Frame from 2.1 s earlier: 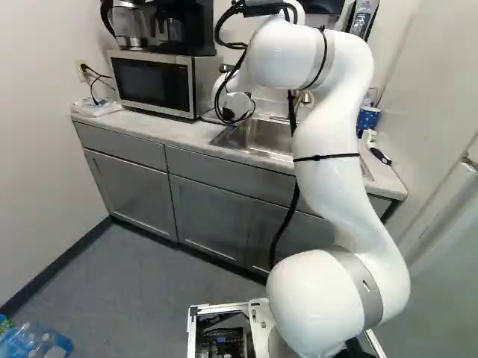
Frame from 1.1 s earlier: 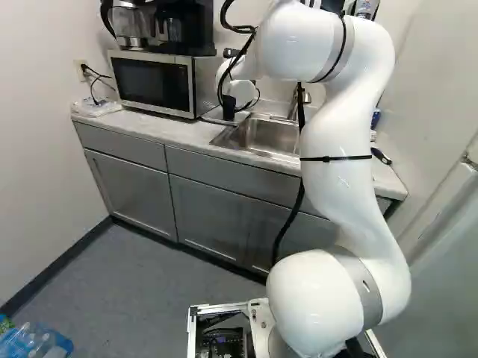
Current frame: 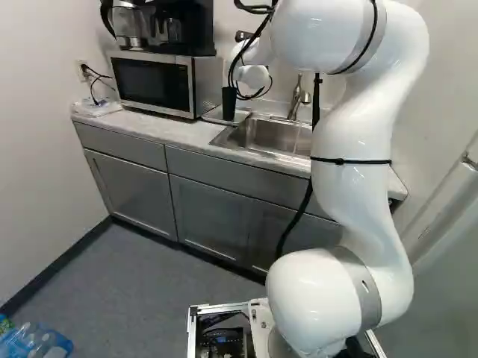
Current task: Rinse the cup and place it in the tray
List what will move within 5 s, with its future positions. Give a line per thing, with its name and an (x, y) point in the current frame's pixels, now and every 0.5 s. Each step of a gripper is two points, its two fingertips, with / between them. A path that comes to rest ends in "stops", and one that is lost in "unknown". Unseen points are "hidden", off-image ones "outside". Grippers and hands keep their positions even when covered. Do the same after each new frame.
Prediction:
black two-finger gripper: (232, 72)/(258, 76) (239, 65)/(265, 69) (244, 61)/(271, 65) (249, 57)/(277, 63) (254, 58)/(284, 63) (261, 62)/(291, 68) (267, 67)/(297, 73) (269, 72)/(300, 77) (269, 75)/(300, 81) (269, 77)/(301, 82) (273, 77)/(306, 82)

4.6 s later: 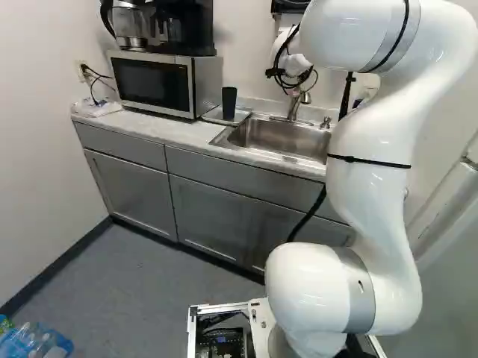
black two-finger gripper: (269, 77)/(301, 82) (274, 77)/(307, 82) (279, 77)/(313, 83) (284, 83)/(318, 90) (286, 95)/(320, 105) (286, 115)/(323, 125) (285, 118)/(322, 126) (285, 121)/(321, 128) stops

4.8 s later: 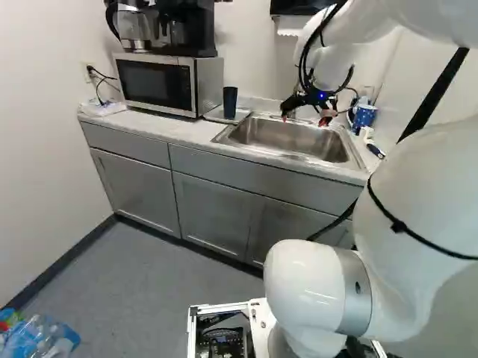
metal faucet handle: (297, 81) hidden hidden hidden (283, 82) (264, 80) (244, 78) (232, 76) stops

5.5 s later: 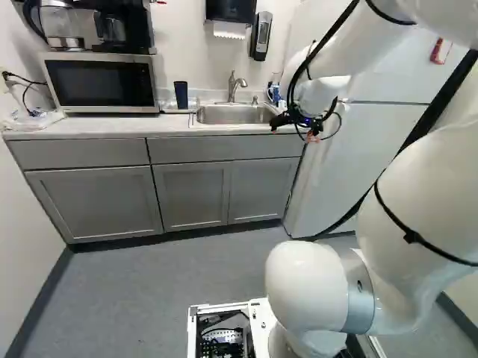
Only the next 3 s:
black two-finger gripper: (273, 133)/(308, 139) (265, 140)/(300, 147) (256, 150)/(291, 157) (249, 157)/(284, 165) (245, 164)/(279, 172) (243, 168)/(277, 176) (243, 169)/(277, 177)

